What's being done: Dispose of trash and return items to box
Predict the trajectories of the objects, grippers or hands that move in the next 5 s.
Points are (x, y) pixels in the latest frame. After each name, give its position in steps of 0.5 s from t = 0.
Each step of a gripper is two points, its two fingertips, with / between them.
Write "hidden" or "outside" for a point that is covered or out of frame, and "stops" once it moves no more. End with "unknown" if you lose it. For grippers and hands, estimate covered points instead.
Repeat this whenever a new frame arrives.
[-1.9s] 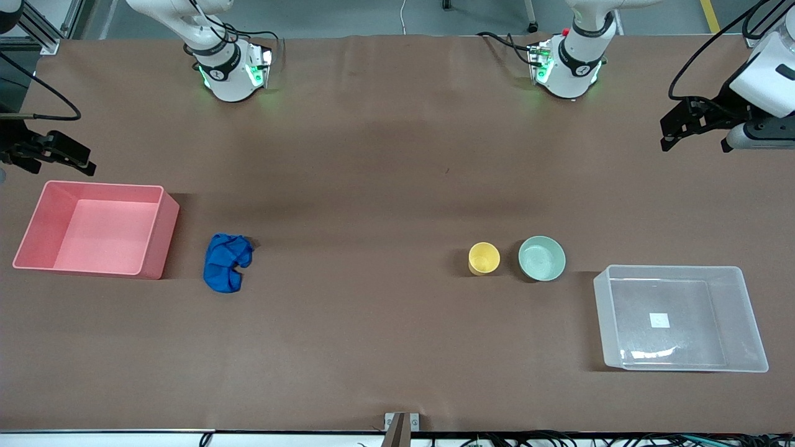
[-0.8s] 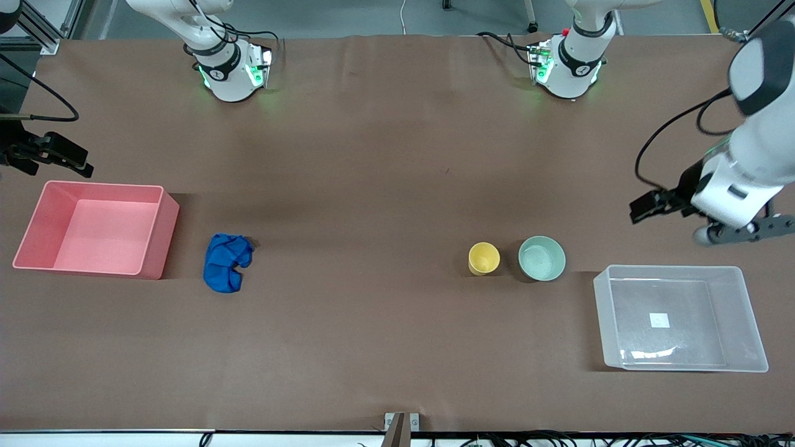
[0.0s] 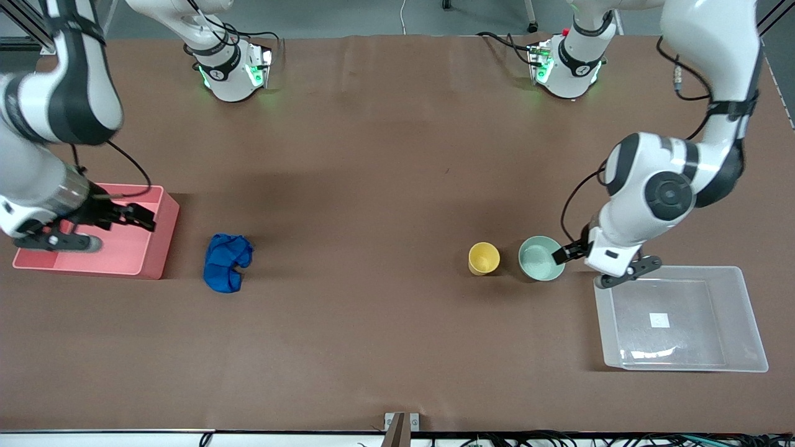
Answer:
blue cloth: (226, 262) (226, 262) (226, 262) (226, 262) (225, 263) (208, 262) (169, 252) (145, 247) (128, 245) (111, 243) (119, 245)
green bowl: (542, 258) (542, 258) (540, 258) (537, 262) (541, 268) (590, 277) (647, 294) (655, 301) (648, 304) (640, 307) (638, 309)
robot's left gripper: (560, 260)/(594, 247) (546, 264)/(573, 252) (546, 261)/(562, 254) (551, 258)/(553, 257) (555, 261)/(556, 261) (603, 268)/(605, 268) (677, 290)/(678, 290) (669, 309)/(670, 309) (651, 307)/(664, 305) (648, 313)/(686, 310) (589, 285)/(628, 279)
robot's right gripper: (112, 226)/(152, 227) (167, 252)/(202, 253) (202, 258)/(233, 261) (214, 254)/(233, 256) (222, 255)/(225, 255) (207, 256)/(210, 256) (165, 245)/(169, 246) (102, 222)/(105, 222) (94, 227)/(98, 228) (105, 232)/(108, 232) (82, 238)/(103, 239)

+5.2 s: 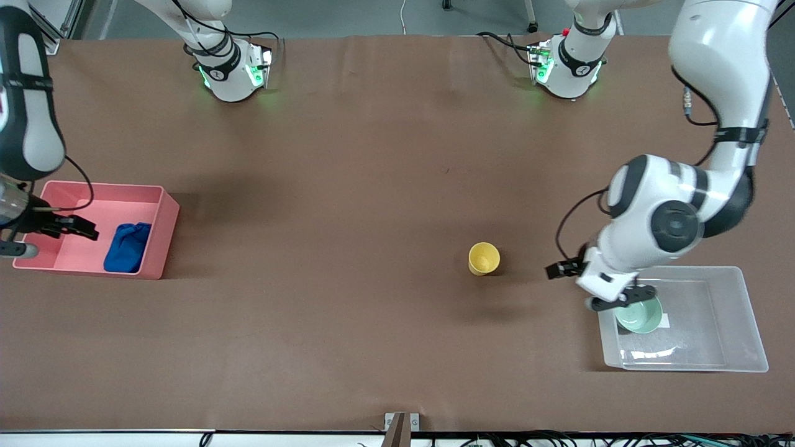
yellow cup: (483, 258) (483, 258) (483, 258) (485, 258) (510, 274) (577, 295) (641, 304) (652, 303) (640, 300) stops
robot's left gripper: (553, 274)/(589, 266) (502, 264)/(531, 253) (488, 257)/(506, 250) (494, 255)/(496, 254) (509, 269)/(510, 269) (599, 297)/(600, 297) (664, 306)/(666, 306) (676, 305)/(678, 305) (656, 302)/(657, 302) (644, 302)/(663, 303) (662, 305)/(702, 308)
robot's right gripper: (60, 235)/(94, 236) (4, 214)/(54, 216) (4, 169)/(59, 172) (11, 160)/(66, 162) (19, 162)/(74, 162) stops

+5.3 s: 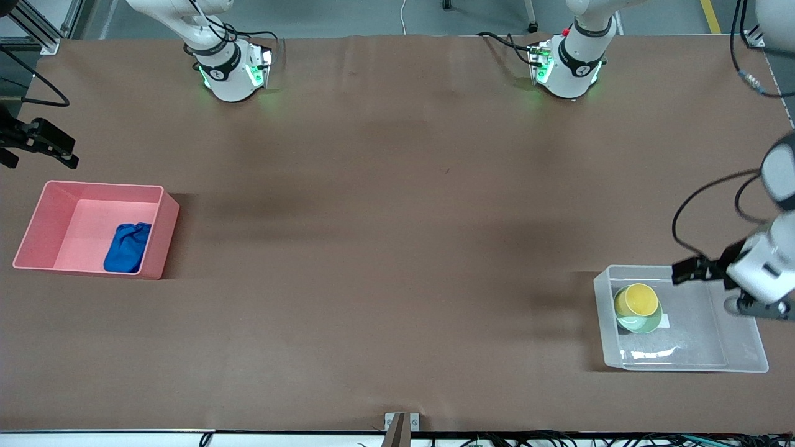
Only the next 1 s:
robot's left gripper: (675, 282)/(722, 287) (682, 219)/(738, 225) (665, 165)/(720, 169)

